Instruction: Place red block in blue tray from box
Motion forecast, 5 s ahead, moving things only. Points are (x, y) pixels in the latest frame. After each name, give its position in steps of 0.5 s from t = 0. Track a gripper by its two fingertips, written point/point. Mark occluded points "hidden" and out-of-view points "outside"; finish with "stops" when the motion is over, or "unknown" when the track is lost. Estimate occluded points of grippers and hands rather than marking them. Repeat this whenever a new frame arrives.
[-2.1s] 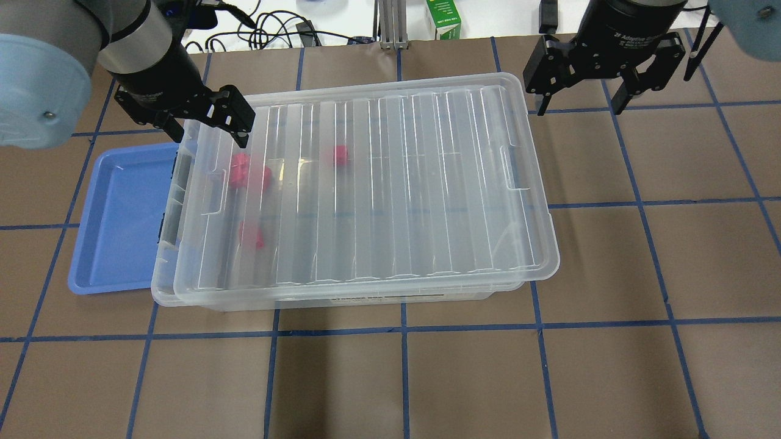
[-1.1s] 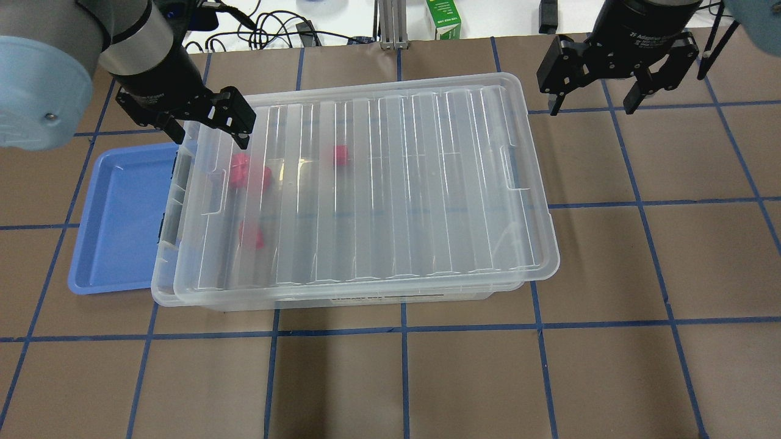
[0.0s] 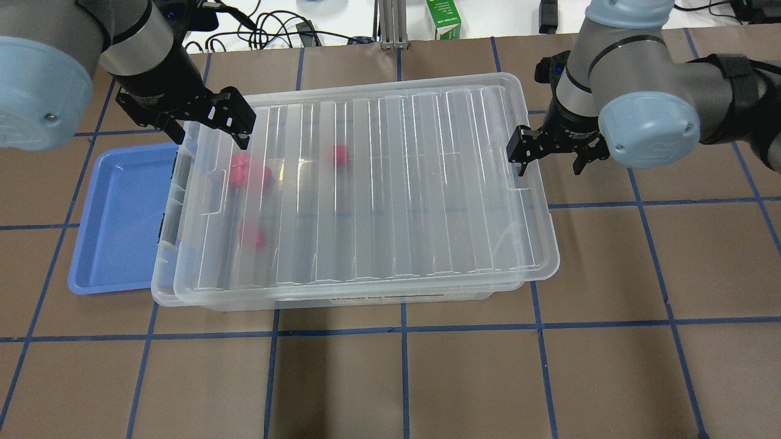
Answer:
clear plastic lid: (364, 184) (389, 182) (426, 179) (454, 177) (470, 177) (474, 176) stops
robot's left gripper: (186, 141)/(245, 145) (186, 140)/(245, 144) (186, 140)/(245, 144) (184, 143)/(242, 146) (197, 168)/(252, 162) (208, 192)/(259, 183) (212, 212)/(260, 201) (225, 228)/(270, 214) (235, 239)/(278, 226) (233, 243)/(275, 231) (237, 255)/(274, 243)
robot's right gripper: (523, 170)/(574, 169) (547, 166)/(599, 164) (585, 164)/(639, 160) (619, 164)/(675, 159) (628, 163)/(685, 158) (631, 165)/(687, 159) (640, 153)/(697, 147) (643, 109)/(709, 105) (592, 110)/(662, 105) (586, 111)/(656, 106) (580, 123)/(648, 119)

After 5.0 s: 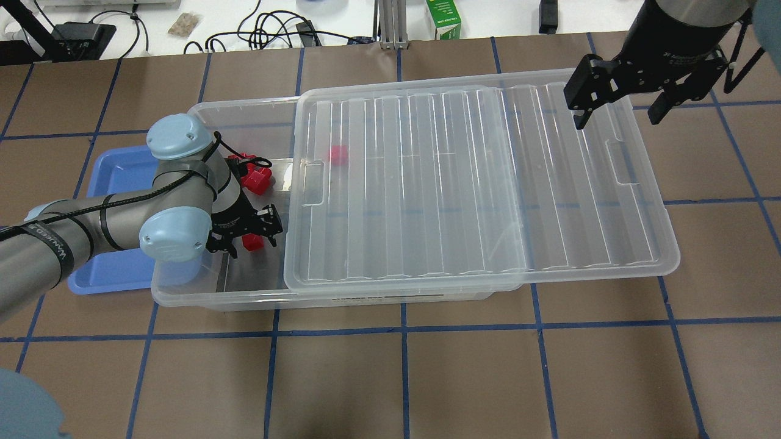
red block: (251, 235) (248, 234) (235, 198) (206, 157) (178, 153) (153, 167) (128, 181) (124, 191) (132, 200) (140, 209) (140, 210)
robot's left gripper: (236, 254)/(274, 242) (247, 247)/(263, 242) (237, 214)/(253, 210) (209, 171)/(227, 167) (158, 155)/(177, 151) (110, 179)/(126, 178) (108, 203)/(123, 202) (123, 214)/(138, 213) (128, 218)/(142, 217) (114, 201)/(148, 199) (86, 165)/(133, 162)
robot's right gripper: (580, 122)/(649, 118) (577, 123)/(645, 119) (576, 123)/(644, 119) (576, 123)/(644, 119) (577, 124)/(645, 119) (578, 124)/(646, 119) (578, 126)/(646, 121) (578, 126)/(646, 121) (591, 124)/(659, 118) (671, 134)/(734, 129) (666, 165)/(723, 159)

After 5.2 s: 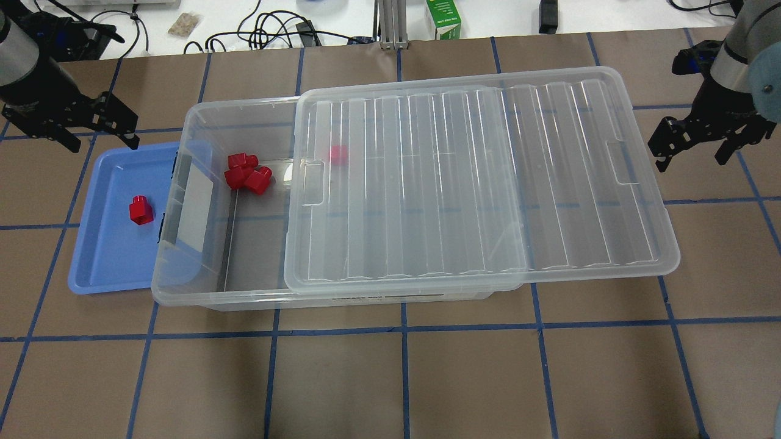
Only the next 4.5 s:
clear plastic lid: (477, 176) (462, 177) (405, 181) (374, 183) (365, 184) stops
robot's left gripper: (84, 150)/(138, 147) (163, 138)/(223, 141) (169, 142)/(230, 145) (168, 141)/(228, 144) (168, 141)/(228, 143) (166, 139)/(227, 141) (163, 136)/(224, 138) stops
robot's right gripper: (662, 167)/(718, 161) (639, 163)/(692, 158) (581, 161)/(632, 155) (545, 162)/(597, 156) (544, 155)/(597, 149) (547, 120)/(609, 115) (532, 120)/(598, 117) stops

